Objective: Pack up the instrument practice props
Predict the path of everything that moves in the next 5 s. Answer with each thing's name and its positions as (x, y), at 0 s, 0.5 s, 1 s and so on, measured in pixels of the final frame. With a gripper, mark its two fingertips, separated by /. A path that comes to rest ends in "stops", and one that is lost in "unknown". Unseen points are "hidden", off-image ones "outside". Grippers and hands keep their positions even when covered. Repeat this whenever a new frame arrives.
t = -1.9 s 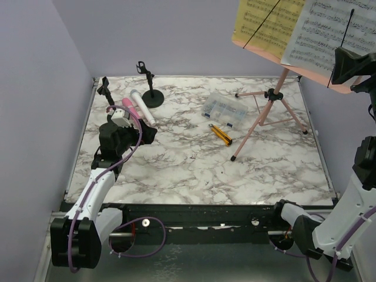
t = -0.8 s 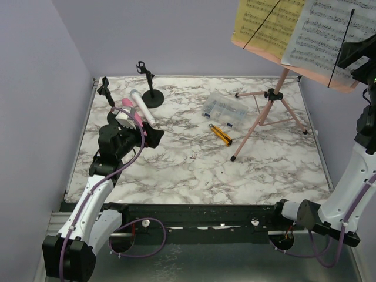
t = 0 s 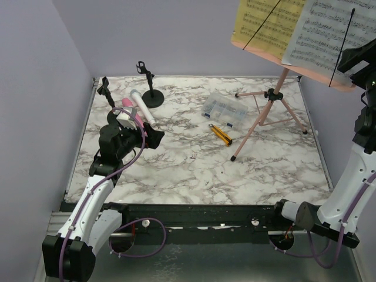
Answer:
white sheet music: (334, 33) (333, 33) (328, 31) (328, 31) (327, 29) (325, 28) stops
robot's right gripper: (347, 50)/(372, 64) (342, 48)/(366, 61) (333, 48)/(358, 55) (341, 40)/(368, 47) (342, 34)/(367, 41) (338, 30)/(362, 37) (345, 25)/(369, 35) (342, 37)/(366, 46) (341, 49)/(364, 60) (338, 53)/(360, 64) (332, 50)/(353, 60)

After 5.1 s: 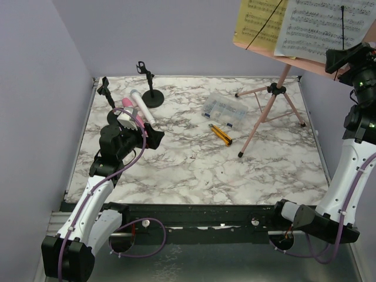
white sheet music: (325, 26) (324, 25) (324, 25) (325, 25) (325, 25) (325, 25) (324, 25) (324, 25) (321, 27) (307, 30) (278, 34)
robot's left gripper: (147, 129)/(164, 133) (147, 129)/(164, 133) (172, 112)/(183, 115) (224, 66)/(229, 71) (254, 53)/(257, 61) (265, 47)/(274, 52) (271, 40)/(280, 43) (277, 46)/(278, 46) (275, 42)/(275, 42) (262, 41)/(262, 41) (226, 50)/(226, 50)
robot's right gripper: (330, 50)/(351, 59) (327, 46)/(348, 52) (328, 45)/(349, 51) (332, 43)/(353, 51) (331, 44)/(351, 52) (330, 45)/(350, 52) (328, 45)/(348, 53) (327, 48)/(346, 55) (327, 49)/(347, 56) (329, 52)/(350, 60) (330, 55)/(352, 62)

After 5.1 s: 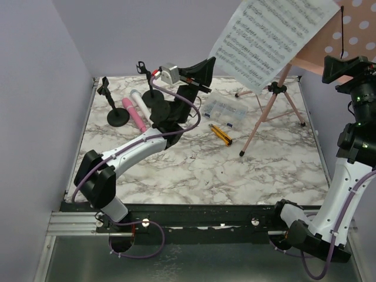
white sheet music: (272, 35) (199, 112) (170, 137) (169, 92) (168, 98) (167, 116) (162, 128) (158, 136) (163, 134) (174, 123) (173, 125)
robot's left gripper: (214, 56)/(214, 56) (179, 91)/(179, 91) (158, 103)/(158, 103) (163, 53)/(163, 53) (151, 94)/(151, 94) (140, 105)/(140, 105) (128, 119)/(128, 119) (118, 133)/(118, 133) (128, 130)/(128, 130) (137, 113)/(137, 113) (129, 119)/(139, 105)
robot's right gripper: (330, 56)/(355, 62) (323, 70)/(354, 73) (287, 100)/(309, 96) (270, 125)/(285, 120) (266, 133)/(280, 128) (265, 135)/(279, 130) (265, 136)/(280, 130) (265, 136)/(280, 130) (265, 136)/(280, 130) (265, 136)/(280, 130) (263, 139)/(278, 131)

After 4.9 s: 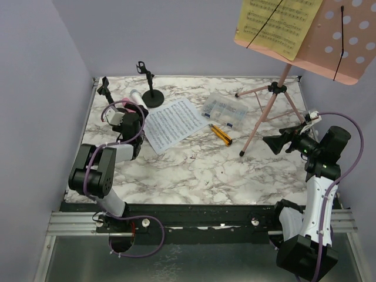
yellow sheet music: (277, 22) (277, 22) (277, 22) (277, 22) (277, 22) (277, 22) (278, 22) (278, 22) (280, 22) (288, 25) (305, 4)
robot's left gripper: (132, 120)/(141, 106) (134, 115)/(147, 108) (140, 126)/(155, 125) (137, 126)/(154, 126) stops
robot's right gripper: (264, 137)/(279, 130) (267, 132)/(280, 118) (285, 89)/(298, 77) (284, 60)/(300, 54) (284, 49)/(301, 46) (283, 43)/(303, 41) (286, 42)/(306, 43) (285, 35)/(299, 36) (288, 27)/(289, 27) (307, 23)/(307, 23) outside

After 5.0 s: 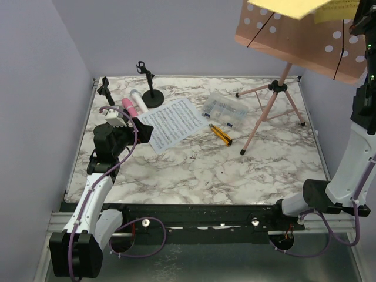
yellow sheet music: (305, 4) (296, 53) (277, 88) (259, 123) (250, 143) (238, 134) (240, 150) (241, 157) (240, 159) (237, 163) (224, 152)
robot's left gripper: (135, 127)/(153, 127) (139, 127)/(155, 127) (160, 131)/(174, 143) (194, 151)/(203, 172) (204, 163)/(213, 184) (198, 159)/(213, 173) (198, 157)/(207, 157) (209, 165)/(212, 155) (216, 159)/(214, 147) (215, 150)/(214, 147) (201, 135)/(201, 135)
robot's right gripper: outside (316, 21)/(316, 21) (259, 92)/(259, 92) (252, 125)/(252, 125) (262, 133)/(262, 133) (253, 139)/(253, 139) (245, 141)/(245, 141) (246, 142)/(246, 142) (245, 145)/(245, 145) (244, 150)/(244, 150) (245, 155)/(245, 146)

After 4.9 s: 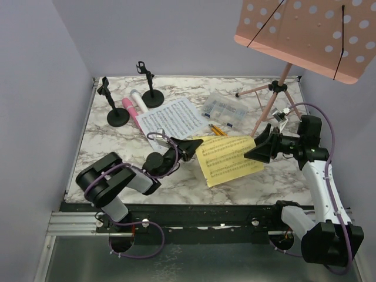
yellow sheet music: (229, 159) (206, 122) (188, 130) (177, 130) (170, 125) (169, 122) stops
robot's left gripper: (203, 140)/(203, 140) (203, 110)/(203, 110) (190, 123)/(190, 123) (179, 119)/(179, 119) (167, 106)/(167, 106) (165, 104)/(165, 104) (156, 98)/(168, 104) (144, 87)/(165, 91) (150, 123)/(169, 128) (155, 127)/(172, 134) (158, 126)/(174, 134)
robot's right gripper: (245, 154)/(244, 147) (251, 143)/(259, 136) (251, 144)/(262, 136) (252, 143)/(264, 135) (252, 143)/(264, 135) (252, 143)/(264, 135) (252, 143)/(264, 135) (253, 143)/(265, 135) (252, 147)/(263, 136) (255, 137)/(267, 124) (263, 119)/(277, 111)

